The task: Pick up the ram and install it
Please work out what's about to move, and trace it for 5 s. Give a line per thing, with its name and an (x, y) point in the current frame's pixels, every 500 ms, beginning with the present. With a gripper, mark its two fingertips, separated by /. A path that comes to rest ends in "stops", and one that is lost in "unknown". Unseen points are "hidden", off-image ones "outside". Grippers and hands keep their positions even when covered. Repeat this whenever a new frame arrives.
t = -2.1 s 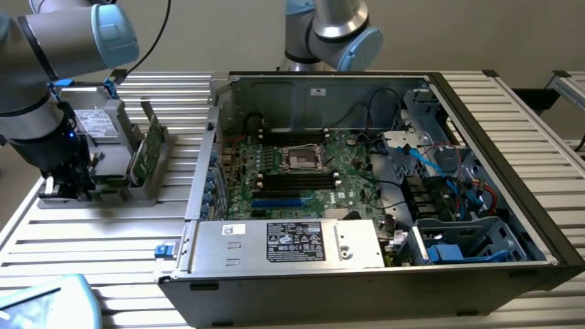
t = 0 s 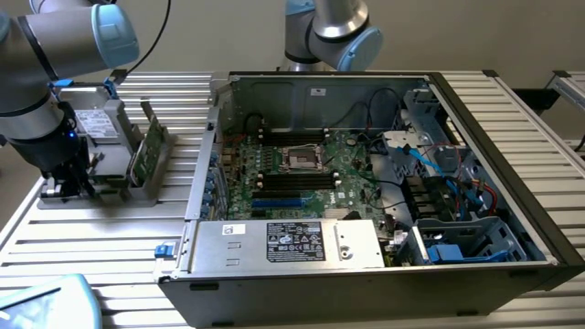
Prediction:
green RAM stick: (84, 196) (83, 195) (82, 195) (81, 193) (80, 191) (79, 190) (78, 189) (78, 188) (77, 187) (72, 184) (67, 179)
gripper: (86, 193)/(86, 194) (86, 192)/(86, 194) (85, 191)/(85, 193) (85, 190)/(84, 192) (84, 188)/(83, 189) (83, 185)/(82, 187) (82, 184)/(82, 186) (82, 183)/(82, 185) (81, 183)/(80, 184) (76, 179)/(76, 180) (71, 173)/(70, 175)

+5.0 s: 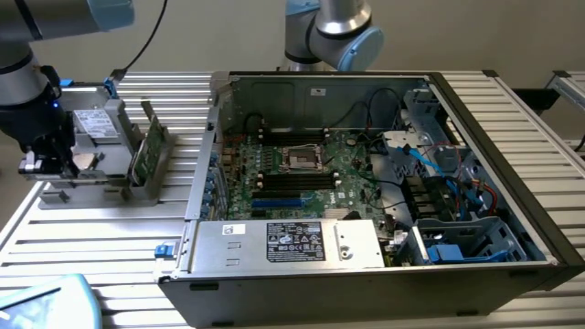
green RAM stick: (67, 179) (59, 170) (51, 161) (43, 153) (40, 145) (40, 138) (40, 132) (40, 125) (43, 121) (48, 119) (58, 111)
gripper: (71, 173)/(70, 175) (65, 168)/(65, 170) (60, 161)/(59, 162) (53, 151)/(53, 152) (46, 140)/(45, 142) (49, 129)/(48, 131) (50, 125)/(49, 127) (49, 121)/(48, 123) (50, 121)/(49, 122) (61, 117)/(60, 119) (74, 111)/(73, 112)

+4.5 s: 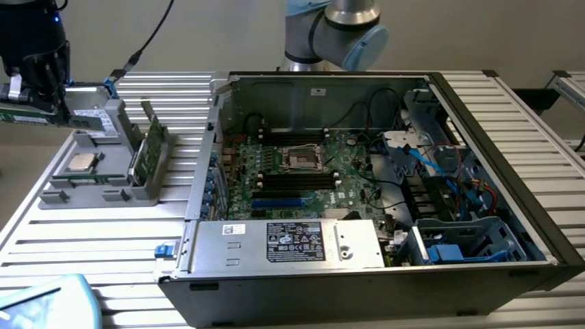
green RAM stick: (48, 119) (58, 111) (64, 105) (67, 101) (71, 96) (74, 92) (78, 93) (84, 95) (92, 97) (102, 99) (116, 100)
gripper: (61, 117)/(60, 119) (74, 111)/(73, 112) (79, 102)/(78, 103) (79, 95)/(78, 97) (83, 94)/(82, 95) (92, 90)/(92, 92) (97, 90)/(96, 92) (99, 92)/(98, 94) (108, 94)/(108, 96) (116, 95)/(116, 97) (132, 98)/(131, 100)

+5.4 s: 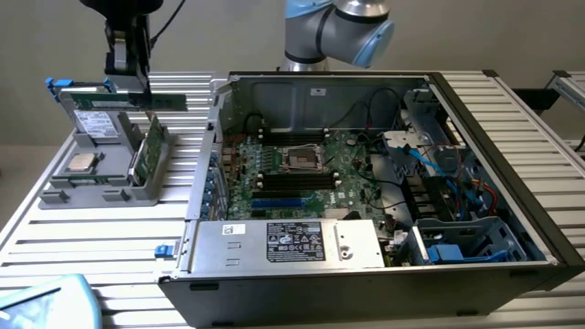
green RAM stick: (129, 101) (145, 100) (159, 99) (180, 98) (200, 96) (218, 93) (237, 92) (256, 91) (273, 91) (283, 94) (287, 98)
gripper: (145, 99)/(145, 101) (161, 97)/(161, 99) (178, 96)/(178, 98) (196, 95)/(196, 97) (214, 93)/(215, 96) (233, 91)/(233, 93) (251, 88)/(251, 91) (268, 88)/(269, 90) (285, 88)/(286, 91) (296, 90)/(297, 92) (302, 94)/(302, 96)

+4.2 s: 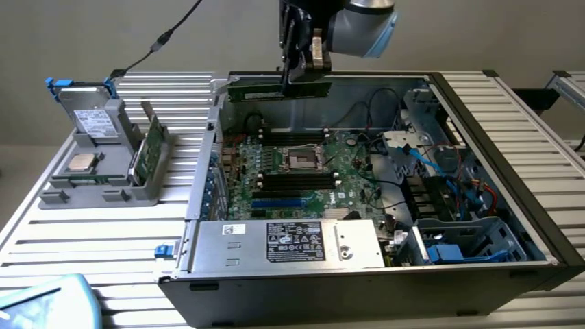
green RAM stick: (280, 91) (284, 96) (289, 100) (294, 104) (299, 108) (299, 109) (300, 111) (300, 112) (307, 116) stops
gripper: (291, 89)/(292, 91) (298, 91)/(299, 93) (304, 96)/(304, 98) (307, 102)/(308, 104) (309, 105)/(310, 107) (310, 107)/(310, 109) (308, 109)/(308, 111) (310, 111)/(310, 113) (318, 115)/(318, 117) stops

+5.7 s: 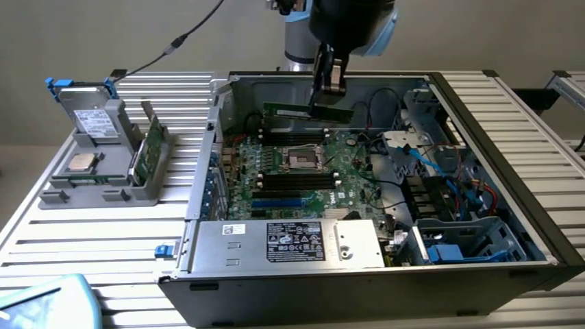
green RAM stick: (308, 113) (307, 115) (306, 118) (305, 123) (304, 128) (304, 133) (303, 137) (303, 140) (303, 144) (303, 146) (302, 149)
gripper: (316, 111)/(317, 113) (315, 113)/(315, 115) (314, 116)/(314, 118) (314, 120)/(314, 122) (313, 125)/(314, 126) (312, 129)/(313, 131) (312, 133)/(313, 135) (312, 137)/(312, 139) (311, 141)/(312, 143) (311, 145)/(311, 146) (311, 148)/(311, 150)

